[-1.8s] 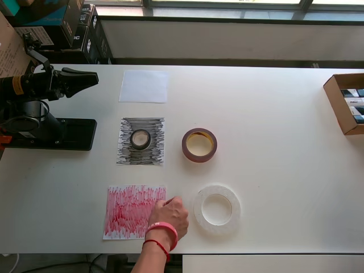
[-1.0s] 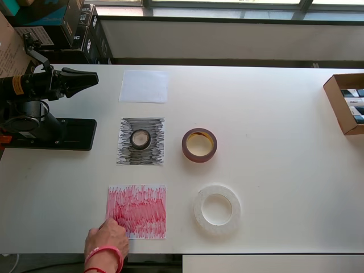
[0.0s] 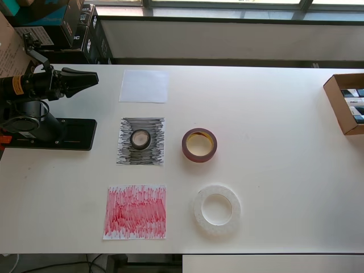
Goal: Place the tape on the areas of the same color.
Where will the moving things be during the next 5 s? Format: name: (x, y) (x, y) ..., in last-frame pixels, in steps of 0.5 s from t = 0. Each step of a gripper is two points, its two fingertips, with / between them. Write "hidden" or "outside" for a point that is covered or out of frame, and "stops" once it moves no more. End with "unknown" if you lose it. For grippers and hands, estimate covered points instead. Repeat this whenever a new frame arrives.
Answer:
robot's right gripper: (97, 78)/(96, 79) (97, 78)/(96, 79) (97, 79)/(96, 80) (92, 73)/(92, 74) (79, 7)/(78, 7) outside (199, 49)/(199, 51) (200, 109)/(200, 112) (197, 144)/(197, 146) (195, 147)/(195, 155) (197, 158)/(197, 166)

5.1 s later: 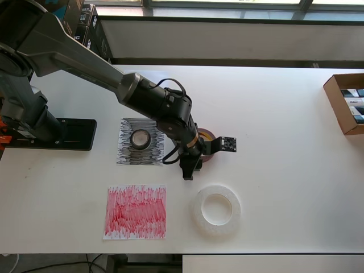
dark red tape roll: (200, 145) (199, 145) (199, 145) (200, 144) (202, 141) (183, 165) (150, 208) (128, 233) (130, 223) (138, 211) (140, 209)
robot's right gripper: (197, 157)/(197, 165) (200, 149)/(200, 157) (197, 153)/(197, 161) (197, 155)/(197, 159) (200, 154)/(200, 157) (196, 156)/(196, 159) (151, 219)/(149, 223) (112, 254)/(109, 259) (130, 235)/(128, 239) (133, 224)/(131, 228) (133, 223)/(131, 227)

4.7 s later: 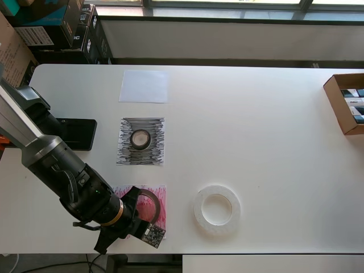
robot's right gripper: (133, 223)/(131, 227) (132, 221)/(130, 226) (132, 220)/(129, 227) (150, 217)/(147, 225) (198, 202)/(195, 211) (202, 206)/(199, 212) (209, 211)/(203, 216) (209, 212)/(203, 215) (205, 211)/(199, 214) (208, 204)/(202, 207) (220, 208)/(214, 212)

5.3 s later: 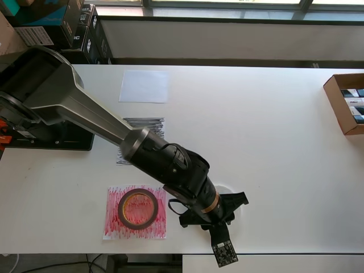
white tape roll: (217, 209) (217, 209) (217, 209) (217, 209) (217, 209) (217, 209) (217, 209) (216, 210) (214, 211) (229, 190) (243, 145)
robot's right gripper: (227, 221)/(221, 225) (223, 216)/(217, 218) (209, 210)/(203, 211) (207, 210)/(199, 212) (210, 210)/(197, 213) (207, 210)/(196, 213) (206, 210)/(194, 212) (201, 208)/(190, 211) (196, 208)/(191, 209) (205, 204)/(199, 206) (229, 149)/(224, 153)

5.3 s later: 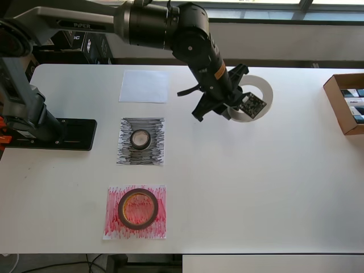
white tape roll: (248, 98) (217, 86) (186, 74) (155, 61) (147, 73) (141, 81) (140, 83) (142, 84) (143, 86) stops
robot's right gripper: (233, 103)/(229, 109) (203, 50)/(204, 55) (166, 55)/(168, 59) (160, 69)/(163, 72) (159, 74)/(164, 75) (152, 78)/(157, 78) (157, 80)/(162, 79) (156, 81)/(160, 81) (156, 84)/(160, 84) (160, 82)/(164, 82) (158, 84)/(163, 84)

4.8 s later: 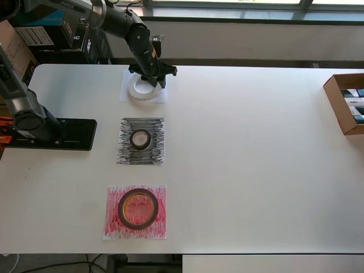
robot's right gripper: (158, 84)/(163, 84) (157, 84)/(164, 84) (162, 61)/(170, 60) (172, 63)/(179, 62) (146, 59)/(146, 59) (107, 54)/(107, 54) (91, 64)/(91, 64) (91, 77)/(91, 77) (96, 84)/(96, 84) stops

